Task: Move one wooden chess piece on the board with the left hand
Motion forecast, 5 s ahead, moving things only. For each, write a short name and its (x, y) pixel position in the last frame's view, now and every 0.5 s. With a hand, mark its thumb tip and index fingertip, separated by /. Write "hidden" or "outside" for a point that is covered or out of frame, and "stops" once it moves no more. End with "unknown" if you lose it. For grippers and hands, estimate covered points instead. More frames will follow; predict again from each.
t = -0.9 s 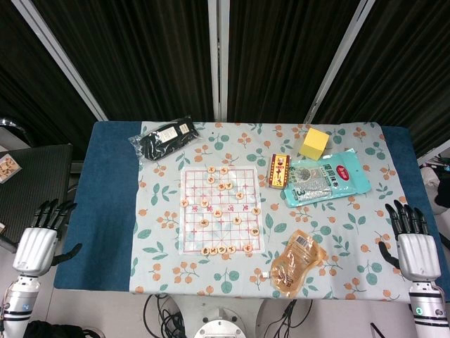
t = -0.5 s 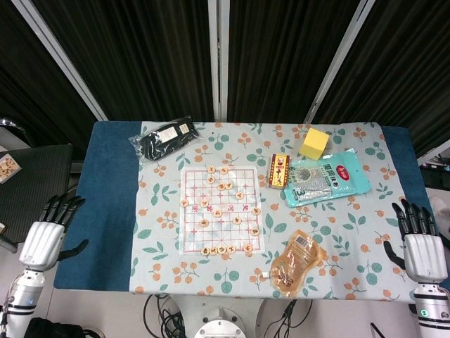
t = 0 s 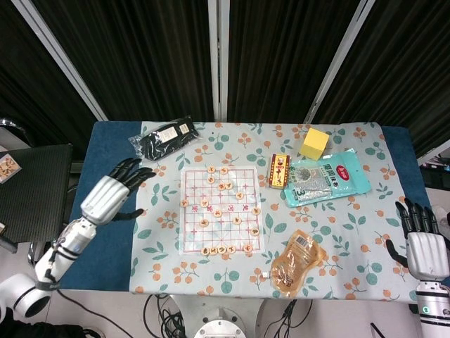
round wooden chess piece: (256, 211) (256, 211) (256, 211) (256, 211) (256, 211) (256, 211) (254, 213) (253, 214) (253, 201) stops
left robot hand: (143, 211)/(155, 174) (199, 212)/(219, 183) (239, 215)/(263, 193) (248, 225)/(267, 207) (249, 221)/(264, 206) (249, 219)/(260, 207) (248, 218)/(256, 210) (250, 217)/(255, 210) (250, 204)/(255, 196) stops
right robot hand: (388, 240)/(397, 202) (391, 242)/(401, 204) (394, 242)/(409, 205) (402, 240)/(421, 204) (403, 239)/(423, 203) stops

